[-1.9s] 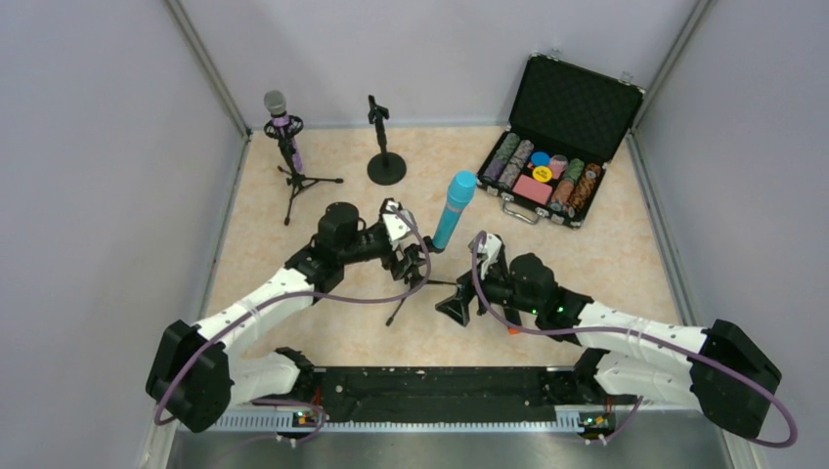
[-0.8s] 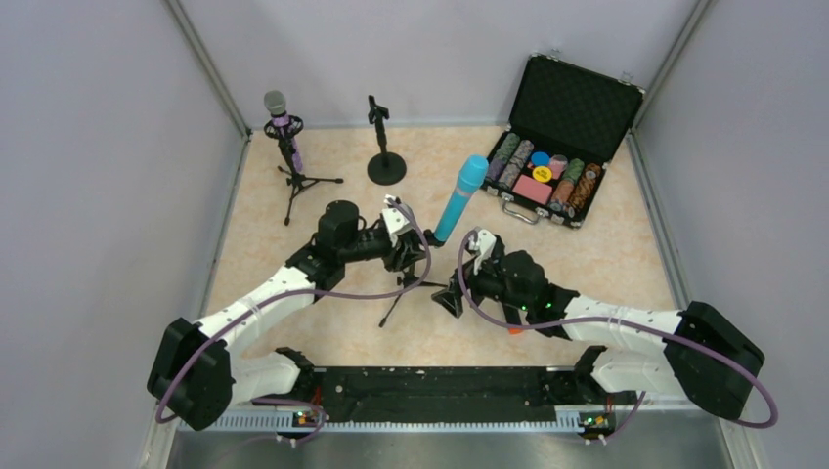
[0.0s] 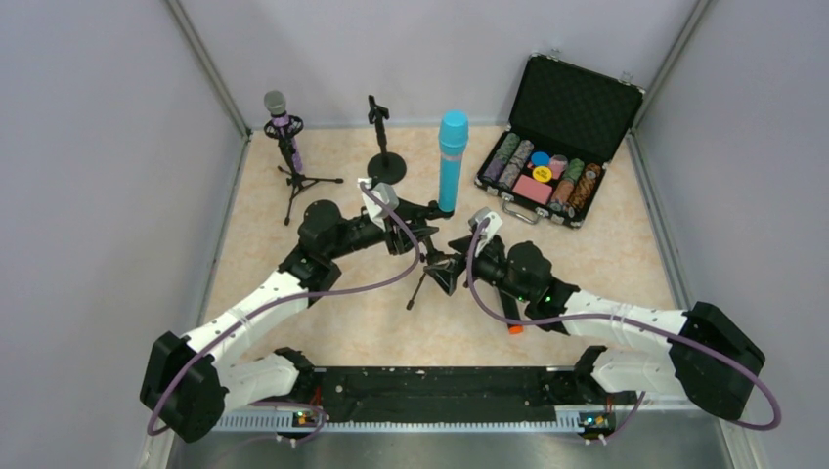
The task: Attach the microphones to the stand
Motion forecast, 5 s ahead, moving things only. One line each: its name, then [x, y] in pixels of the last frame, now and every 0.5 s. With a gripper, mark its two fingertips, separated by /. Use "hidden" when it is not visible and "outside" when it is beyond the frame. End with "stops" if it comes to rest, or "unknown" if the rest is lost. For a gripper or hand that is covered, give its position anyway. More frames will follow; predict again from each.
blue microphone: [451, 159] [456, 155] [462, 145] [460, 134] [455, 127] [453, 124] [465, 138] [477, 152] [484, 150] [486, 136] [487, 134]
black tripod microphone stand: [429, 247] [440, 249] [438, 242] [437, 236] [435, 233] [433, 231] [437, 242] [441, 252] [442, 250] [442, 243] [443, 241]
robot's left gripper: [431, 211]/[438, 226] [441, 212]/[448, 227] [443, 206]/[452, 219] [438, 197]/[451, 207] [432, 189]/[448, 197] [432, 189]/[448, 197] [444, 206]/[456, 219] [445, 210]/[456, 225] [448, 206]/[458, 221] [449, 196]/[459, 211] [449, 196]/[459, 211]
robot's right gripper: [425, 266]/[447, 243] [425, 248]/[443, 231] [430, 247]/[434, 242] [430, 241]/[435, 237] [428, 239]/[433, 235] [426, 241]/[431, 237] [426, 256]/[430, 251] stops

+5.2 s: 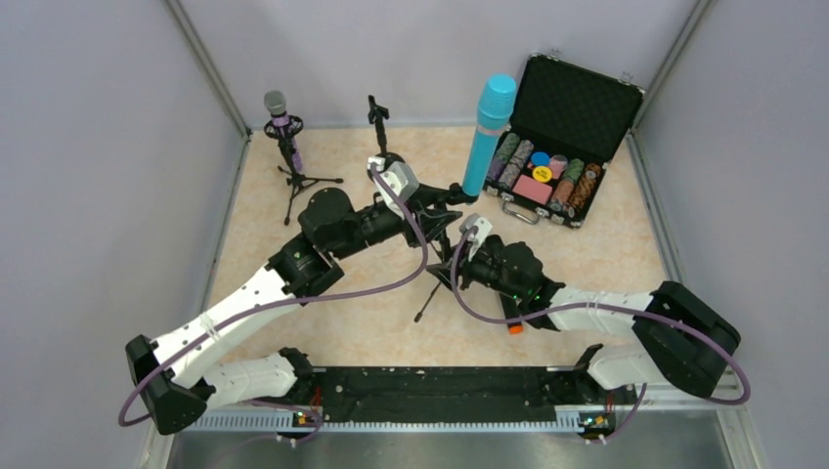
blue microphone: [488, 133] [487, 136] [483, 139] [472, 129] [459, 109] [459, 84] [477, 68] [494, 71] [501, 69] stops
black tripod microphone stand: [444, 241] [451, 238] [448, 238] [441, 233] [432, 219] [426, 194] [434, 173] [445, 172] [453, 172] stops
robot's left gripper: [451, 193]/[461, 209] [455, 193]/[465, 211] [450, 194]/[460, 211] [443, 190]/[454, 205] [429, 168]/[441, 180] [429, 136]/[442, 147] [441, 117]/[450, 131] [457, 116]/[463, 130] [464, 116]/[469, 129] [467, 114]/[471, 127] [463, 106]/[474, 132]
robot's right gripper: [427, 266]/[437, 253] [434, 273]/[458, 249] [436, 272]/[462, 248] [439, 268]/[464, 245] [439, 266]/[465, 245] [453, 231]/[480, 216] [466, 223]/[493, 211] [470, 223]/[498, 212] stops

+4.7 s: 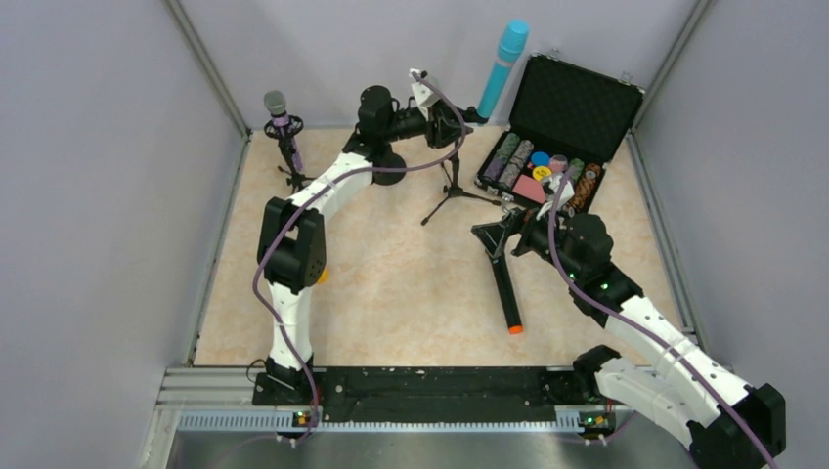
black round-base microphone stand: [383, 150] [383, 150] [383, 150] [383, 150] [383, 150] [383, 150] [381, 155] [378, 164] [393, 198] [405, 221] [419, 243]
robot's left gripper: [466, 113]/[472, 127] [458, 105]/[472, 134] [425, 108]/[448, 140] [386, 133]/[418, 149] [364, 106]/[401, 111] [364, 106]/[398, 107] [375, 116]/[393, 118] [375, 132]/[392, 137] [384, 159]/[400, 168] [396, 179]/[408, 194] [411, 194]/[418, 212]
robot's right gripper: [474, 226]/[503, 216] [474, 226]/[502, 216] [470, 225]/[498, 217] [467, 227]/[494, 220] [464, 230]/[491, 223] stops

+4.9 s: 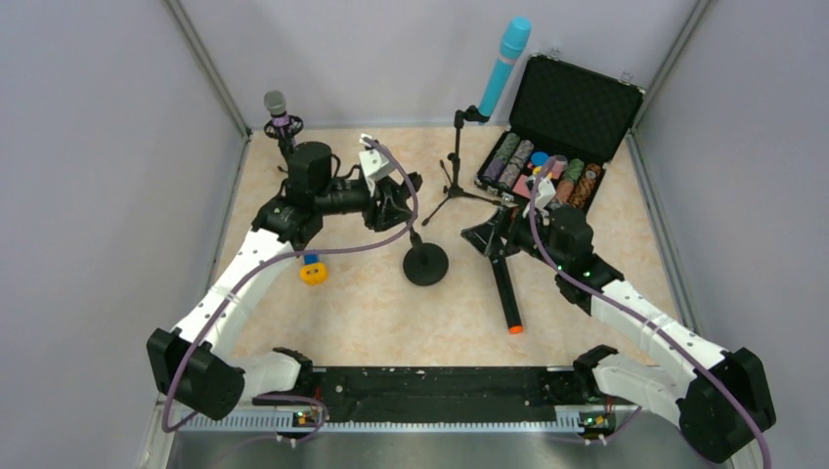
black round-base microphone stand: [420, 242] [416, 251] [413, 261] [411, 269] stops
robot's left gripper: [410, 195]/[417, 213] [418, 203]/[421, 221] [419, 217]/[417, 240] [420, 204]/[421, 242] [414, 173]/[423, 197] [425, 204]/[429, 215] [423, 216]/[428, 236] [412, 174]/[434, 207] [389, 165]/[420, 188] [386, 175]/[417, 196] [378, 175]/[411, 192]
robot's right gripper: [463, 231]/[489, 225] [462, 231]/[488, 226] [462, 232]/[487, 227] [462, 234]/[488, 229] [463, 236]/[488, 231] [463, 237]/[488, 232] [463, 237]/[488, 233] [467, 242]/[496, 237] [483, 243]/[518, 238] [489, 265]/[521, 259] [485, 271]/[509, 265]

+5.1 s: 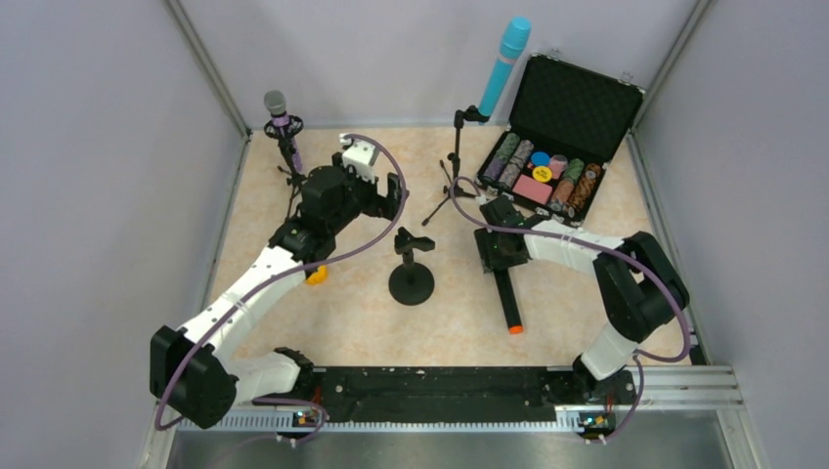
black microphone with orange end: [505, 284] [500, 278] [486, 256] [480, 236] [467, 229] [456, 221] [448, 214] [454, 216] [461, 213] [463, 207] [458, 203]
robot's left gripper: [372, 178]/[407, 191] [368, 190]/[403, 203] [363, 188]/[398, 200] [372, 163]/[404, 173] [391, 185]/[413, 199] [396, 203]/[414, 214] [388, 213]/[408, 224] [383, 197]/[405, 216] [392, 215]/[408, 243] [395, 217]/[408, 253] [401, 216]/[414, 253]
robot's right gripper: [487, 269]/[506, 264] [486, 268]/[498, 265] [470, 232]/[483, 229] [469, 216]/[480, 212] [453, 220]/[460, 209] [429, 222]/[434, 210] [434, 201]/[443, 191] [442, 203]/[452, 194] [450, 196]/[460, 187] stops

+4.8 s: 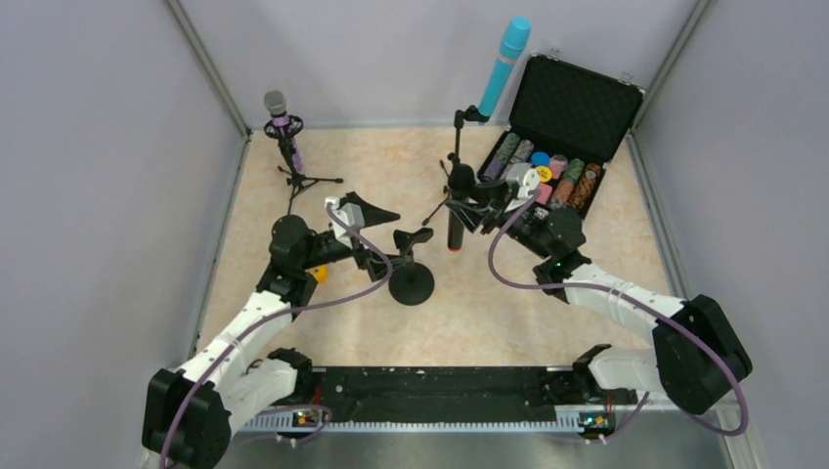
black microphone with orange end: [459, 205] [457, 200] [453, 197] [451, 196] [451, 198] [454, 202] [449, 221] [441, 223] [447, 222] [453, 211] [449, 206]
robot's right gripper: [447, 197]/[456, 185] [446, 193]/[454, 180] [440, 190]/[447, 176] [439, 191]/[447, 177] [439, 193]/[447, 178] [443, 195]/[450, 180] [438, 220]/[443, 204] [427, 223]/[431, 207] [433, 221]/[438, 205] [443, 206]/[450, 191] [436, 202]/[442, 187]

